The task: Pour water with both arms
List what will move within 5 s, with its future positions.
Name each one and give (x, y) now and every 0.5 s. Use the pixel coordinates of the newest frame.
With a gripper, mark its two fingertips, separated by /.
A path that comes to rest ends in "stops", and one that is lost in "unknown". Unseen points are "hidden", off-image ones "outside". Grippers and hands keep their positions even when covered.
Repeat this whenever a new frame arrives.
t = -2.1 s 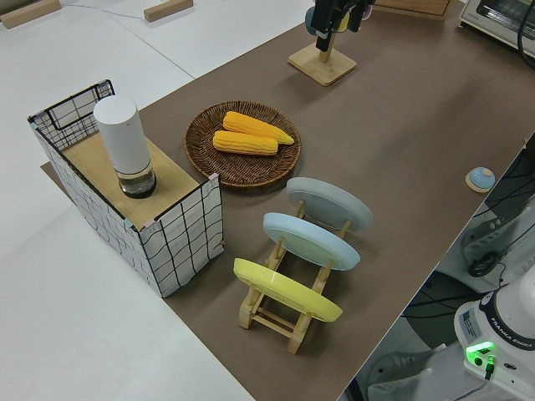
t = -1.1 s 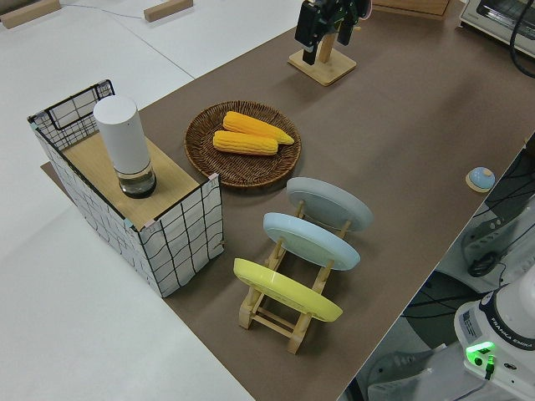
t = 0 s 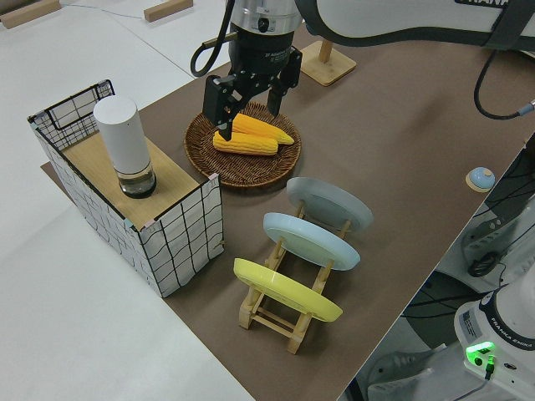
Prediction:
white and clear water bottle: (125, 147) (125, 147) (125, 147) (125, 147) (125, 147) (125, 147) (125, 147) (125, 147) (125, 134) (125, 104) (134, 77)
robot's left gripper: (252, 132)/(204, 156) (212, 150)/(160, 175) (170, 138)/(118, 166) (153, 133)/(109, 163) (153, 134)/(110, 165) (147, 138)/(105, 168) (146, 142)/(105, 171) (138, 146)/(110, 167) (138, 143)/(110, 164) (137, 110)/(109, 131) (146, 76)/(117, 99)
robot's right gripper: outside (424, 2)/(418, 14) outside/(400, 12) outside/(383, 9) outside/(370, 5) outside/(361, 2) outside outside outside outside outside

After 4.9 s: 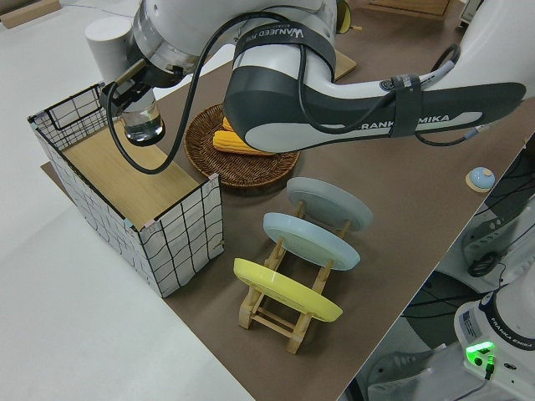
white and clear water bottle: (125, 82) (158, 64) (190, 47) (223, 33) (257, 36) (290, 38) (317, 46) (335, 59) (352, 73) (365, 81) (376, 86)
pink mug: hidden hidden hidden hidden hidden hidden (426, 77) (409, 99) (392, 121) (384, 130) (382, 130)
robot's left gripper: (142, 84)/(114, 106) (164, 58)/(134, 80) (198, 26)/(170, 47) (234, 30)/(210, 50) (264, 30)/(243, 49) (302, 33)/(284, 51) (325, 51)/(309, 68) (346, 71)/(330, 86) (360, 83)/(344, 98) (372, 88)/(356, 102) (380, 92)/(364, 106)
robot's right gripper: outside outside outside outside (436, 10)/(436, 11) (452, 46)/(451, 47) (439, 88)/(438, 88) (416, 109)/(414, 109) (402, 124)/(401, 125) (406, 120)/(392, 121) (421, 86)/(397, 85)

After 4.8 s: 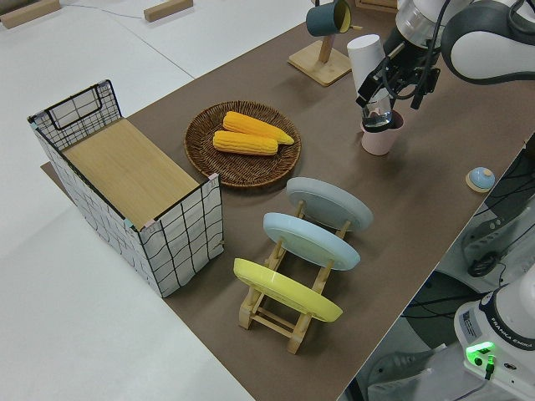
white and clear water bottle: (370, 84) (385, 90) (400, 97) (413, 104) (420, 114) (422, 119) (422, 124) (421, 130) (416, 134) (413, 136) (412, 135)
robot's left gripper: (377, 90)/(361, 104) (390, 95)/(374, 109) (410, 103)/(393, 115) (419, 112)/(401, 123) (426, 121)/(408, 131) (427, 126)/(410, 136) (428, 132)/(411, 142) (427, 137)/(410, 147) (423, 140)/(406, 150) (420, 141)/(403, 150) (419, 142)/(401, 151)
robot's right gripper: (411, 106)/(388, 106) (447, 44)/(423, 45) outside outside outside outside outside stops

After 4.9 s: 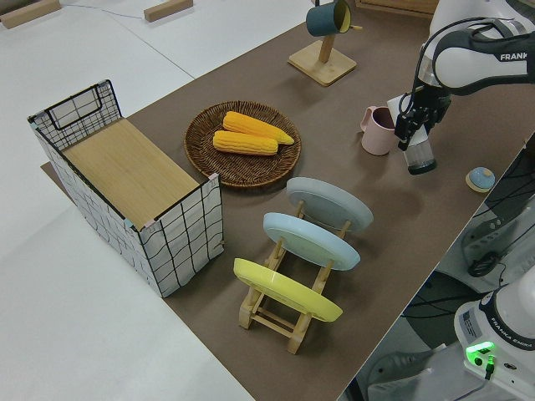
white and clear water bottle: (411, 134) (412, 135) (412, 136) (411, 136) (411, 136) (411, 134) (411, 131) (410, 131) (409, 130) (404, 129) (399, 128)

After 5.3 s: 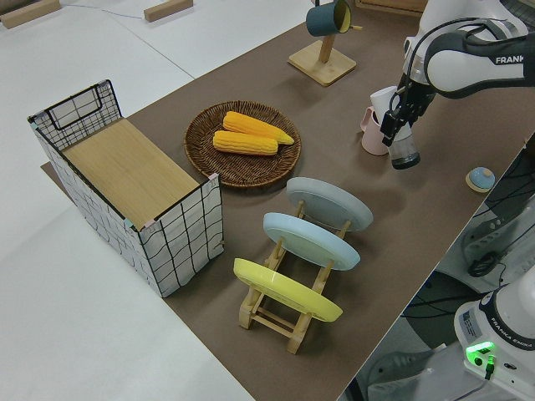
white and clear water bottle: (395, 128) (357, 112) (320, 95) (278, 73) (227, 40) (201, 35) (167, 73) (135, 111) (125, 124) (116, 137) (113, 141)
robot's left gripper: (402, 134)/(386, 145) (362, 127)/(348, 141) (324, 114)/(312, 130) (286, 75)/(273, 93) (230, 45)/(213, 62) (206, 43)/(184, 58) (181, 68)/(152, 88) (148, 115)/(118, 137) (133, 123)/(103, 143) (130, 138)/(101, 158) (128, 141)/(99, 161)

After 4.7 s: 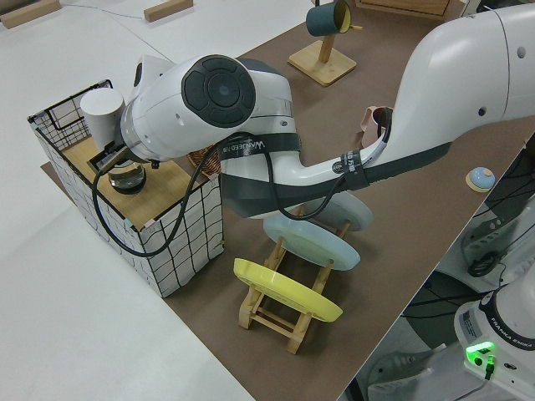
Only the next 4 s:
robot's left gripper: (128, 142)/(99, 162) (128, 141)/(99, 161) (131, 137)/(89, 168) (134, 136)/(93, 168) (147, 137)/(106, 169) (175, 121)/(132, 151) (245, 65)/(210, 92) (306, 29)/(272, 51) (337, 21)/(305, 36)

